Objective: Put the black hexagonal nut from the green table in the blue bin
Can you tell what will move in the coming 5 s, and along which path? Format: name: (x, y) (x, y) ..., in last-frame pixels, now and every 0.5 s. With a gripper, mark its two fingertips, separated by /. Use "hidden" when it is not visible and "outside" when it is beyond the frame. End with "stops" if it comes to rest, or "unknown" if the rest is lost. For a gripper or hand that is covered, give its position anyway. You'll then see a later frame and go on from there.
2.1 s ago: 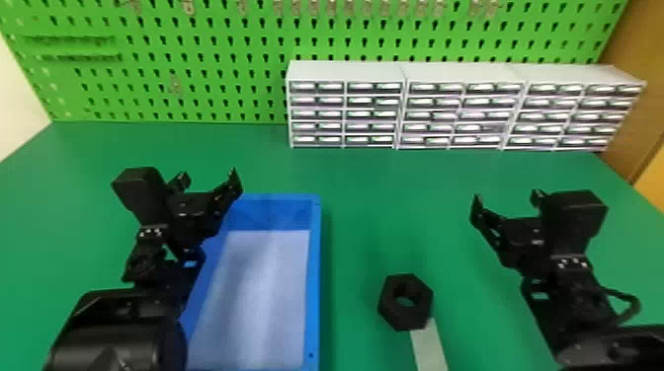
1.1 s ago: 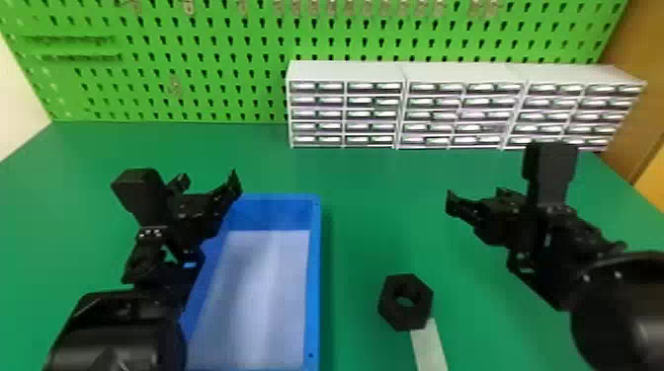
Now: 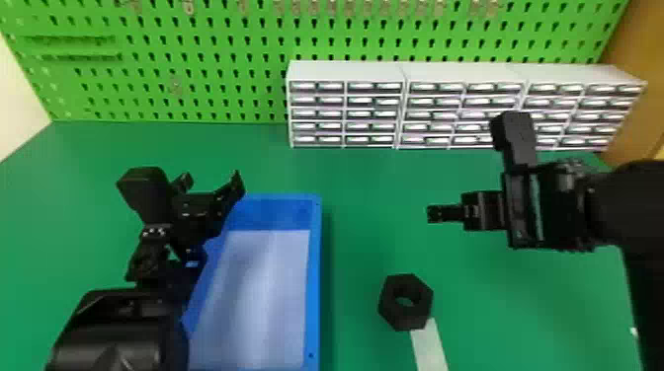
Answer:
black hexagonal nut: (406, 303) (406, 303) (406, 303) (406, 303) (406, 303) (406, 303) (408, 302) (411, 297) (407, 256) (408, 204) (414, 162)
robot's right gripper: (429, 216)/(468, 214) (414, 249)/(452, 246) (400, 276)/(436, 272) (398, 284)/(434, 280) (401, 287)/(437, 284) (404, 295)/(441, 292) (416, 299)/(435, 298) (419, 295)/(430, 294) (413, 270)/(424, 270) (416, 198)/(427, 199) (435, 144)/(447, 144)

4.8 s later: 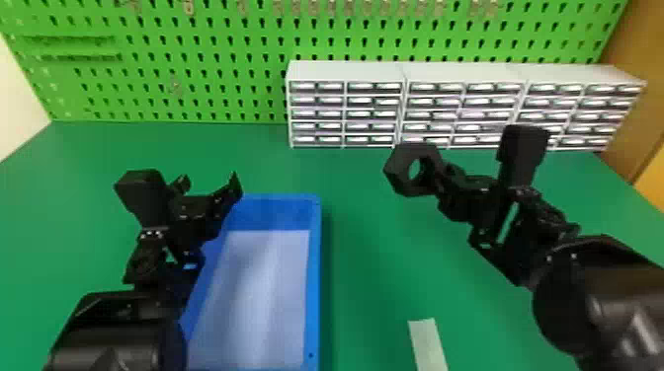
black hexagonal nut: (414, 170) (414, 151) (371, 162) (329, 180) (292, 203) (274, 224) (268, 238) (250, 235) (242, 235) stops
robot's right gripper: (424, 165)/(436, 164) (425, 146)/(437, 145) (376, 155)/(388, 153) (334, 168)/(345, 165) (295, 196)/(305, 192) (278, 219)/(287, 214) (271, 232)/(280, 227) (270, 236)/(296, 222) (297, 216)/(331, 200) (327, 197)/(363, 181) (366, 176)/(405, 163)

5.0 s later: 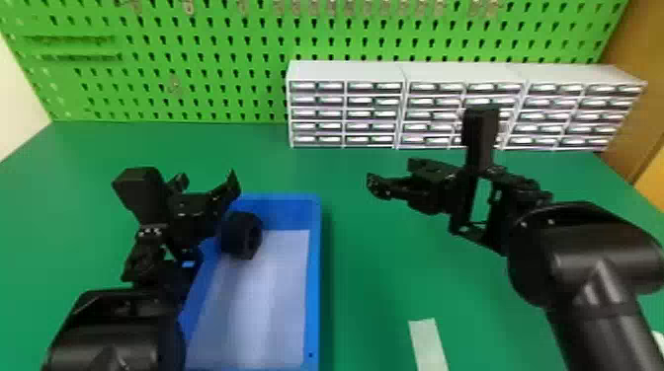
robot's right gripper: (366, 176)/(405, 163) (409, 162)/(454, 154) (460, 156)/(516, 152) (492, 167)/(556, 162) (505, 190)/(574, 186) (493, 202)/(561, 197) (493, 203)/(560, 198) (488, 200)/(555, 194) stops

